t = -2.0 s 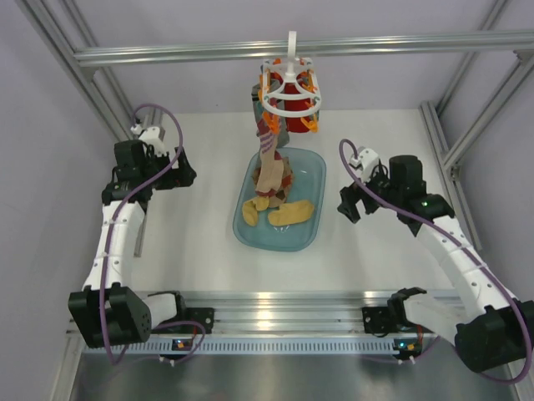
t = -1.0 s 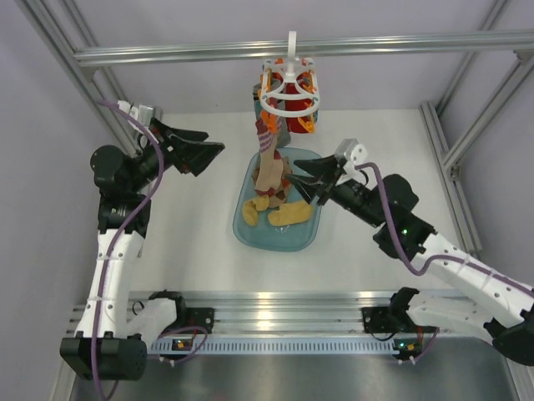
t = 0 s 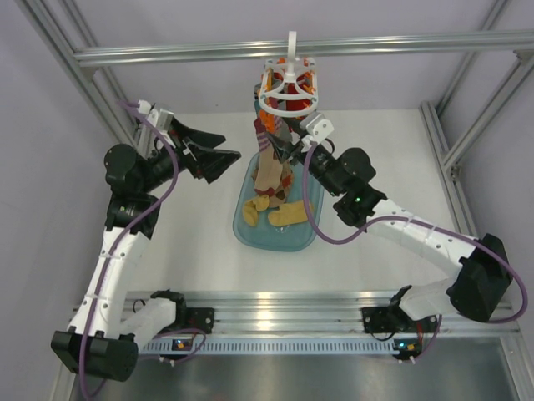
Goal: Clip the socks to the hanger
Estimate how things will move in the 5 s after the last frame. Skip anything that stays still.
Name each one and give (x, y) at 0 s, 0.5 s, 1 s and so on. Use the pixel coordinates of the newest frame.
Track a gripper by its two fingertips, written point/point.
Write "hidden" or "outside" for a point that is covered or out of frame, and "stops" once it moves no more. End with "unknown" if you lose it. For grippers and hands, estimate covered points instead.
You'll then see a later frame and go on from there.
robot's left gripper: (225, 137)/(239, 151) (238, 122)/(253, 131) (246, 118)/(261, 122) (252, 114)/(267, 117) (260, 112)/(274, 113) (263, 112)/(275, 114) (264, 121)/(276, 123) (266, 114)/(277, 115) (272, 113)/(275, 114) stops
robot's right gripper: (266, 130)/(282, 116) (260, 130)/(269, 121) (268, 122)/(271, 120) (268, 126)/(271, 123) (269, 129)/(272, 126) (270, 129)/(273, 126) (269, 129)/(272, 127) (270, 129)/(272, 127) (271, 131)/(274, 128) (264, 152)/(281, 132) (268, 148)/(283, 130)

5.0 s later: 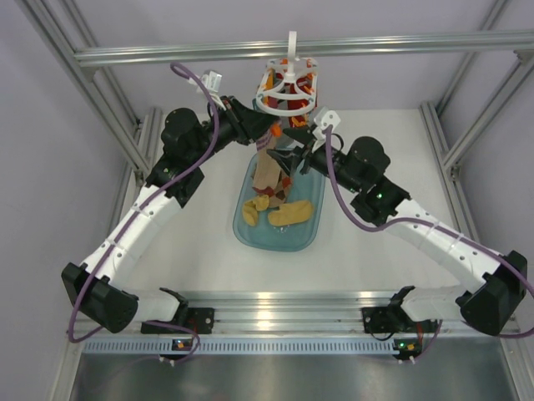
robot's left gripper: (273, 115)/(276, 115) (273, 116)/(277, 116) (271, 114)/(275, 114) (270, 113)/(273, 112) (268, 114)/(274, 113) (267, 113)/(273, 112) (268, 111)/(273, 109) (252, 105)/(256, 103) (253, 107)/(257, 106) (256, 109)/(260, 109) (257, 110)/(260, 110)
robot's right gripper: (268, 148)/(283, 130) (269, 128)/(272, 125) (270, 126)/(272, 124) (270, 125)/(272, 123) (270, 126)/(272, 124) (270, 126)/(273, 124) (270, 124)/(273, 122) (269, 169)/(287, 148) (266, 153)/(276, 140) (258, 133)/(271, 118) (257, 126)/(267, 115)

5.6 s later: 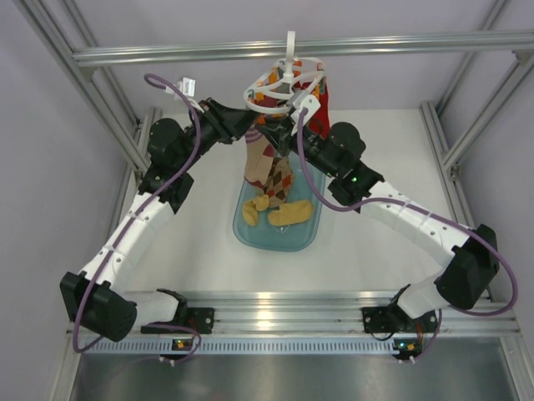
yellow sock: (291, 213) (291, 213) (291, 213) (291, 213) (291, 213) (291, 213) (291, 215) (289, 221) stops
robot's left gripper: (252, 111)/(257, 110) (249, 108)/(255, 106) (253, 104)/(259, 102) (255, 98)/(255, 98) (255, 98)/(255, 98) (254, 98)/(255, 98) (253, 96)/(253, 96) stops
robot's right gripper: (257, 123)/(259, 121) (258, 122)/(260, 120) (258, 119)/(260, 117) (254, 149)/(272, 127) (272, 197)/(285, 168) (284, 194)/(298, 177) (279, 185)/(293, 177) (284, 190)/(291, 185) (281, 190)/(290, 178) (282, 218)/(287, 205) (282, 231)/(287, 217)

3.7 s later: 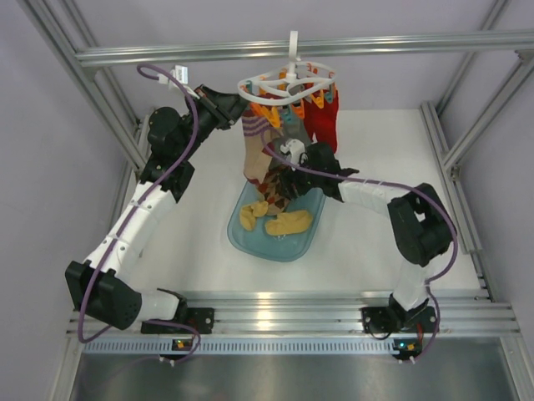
yellow sock: (289, 223) (288, 224) (288, 224) (287, 222) (288, 196) (284, 162) (273, 137) (267, 134) (267, 133) (271, 133) (274, 133)
robot's left gripper: (251, 95)/(252, 95) (251, 95)/(252, 95) (251, 95)/(251, 95) (250, 95)/(251, 95) (251, 96)/(251, 96) (253, 99)/(254, 98) (256, 101)/(257, 101) (259, 104)/(260, 104) (261, 106)/(262, 106) stops
robot's right gripper: (280, 192)/(292, 181) (285, 205)/(292, 194) (283, 222)/(288, 209) (283, 223)/(285, 218) (289, 203)/(290, 202) (292, 159)/(292, 158) (272, 132)/(272, 131) (266, 131)/(267, 130) (268, 130)/(268, 129) (276, 129)/(277, 128) (278, 128)/(279, 127)

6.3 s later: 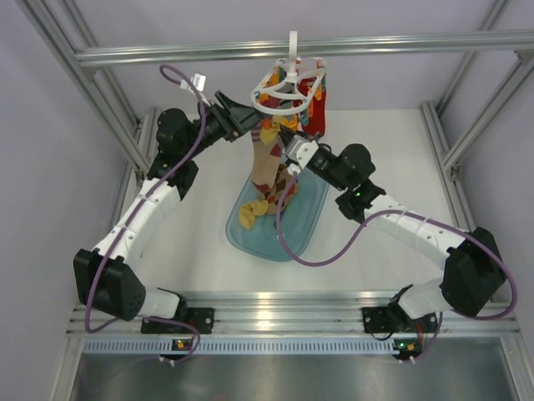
yellow sock: (272, 130) (264, 134) (257, 137) (257, 138) (256, 137) stops
robot's left gripper: (260, 117)/(268, 111) (252, 122)/(261, 116) (230, 131)/(237, 127) (233, 139)/(239, 142) (234, 139)/(240, 145) (240, 122)/(248, 129) (254, 119)/(270, 124) (259, 118)/(276, 121) (259, 112)/(275, 113) (267, 109)/(269, 109) (267, 110)/(269, 110)
robot's right gripper: (276, 125)/(277, 124) (272, 158)/(280, 142) (281, 156)/(292, 141) (281, 134)/(291, 118) (273, 137)/(278, 127) (271, 132)/(274, 129) (268, 133)/(271, 130) (267, 133)/(270, 130) (266, 133)/(268, 129) (262, 139)/(272, 127) (271, 190)/(277, 177)

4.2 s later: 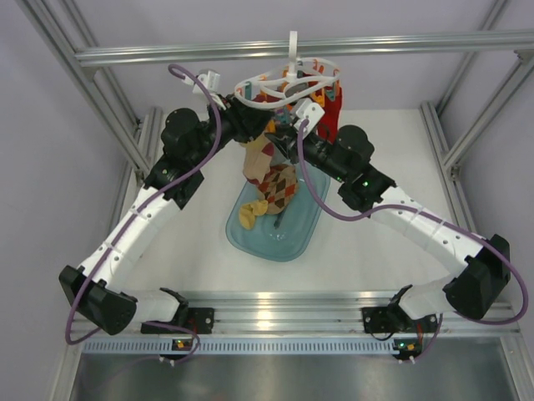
yellow sock: (251, 213) (251, 213) (251, 213) (251, 212) (252, 213) (258, 222) (264, 228) (264, 227) (264, 227) (259, 229) (257, 229)
robot's right gripper: (266, 132)/(268, 129) (265, 156)/(277, 140) (267, 205)/(271, 193) (253, 214)/(258, 204) (256, 205)/(256, 204) (261, 199)/(261, 198) (281, 231)/(277, 218) (278, 205)/(283, 196) (271, 216)/(279, 209) (268, 219)/(276, 211) (262, 218)/(270, 210)

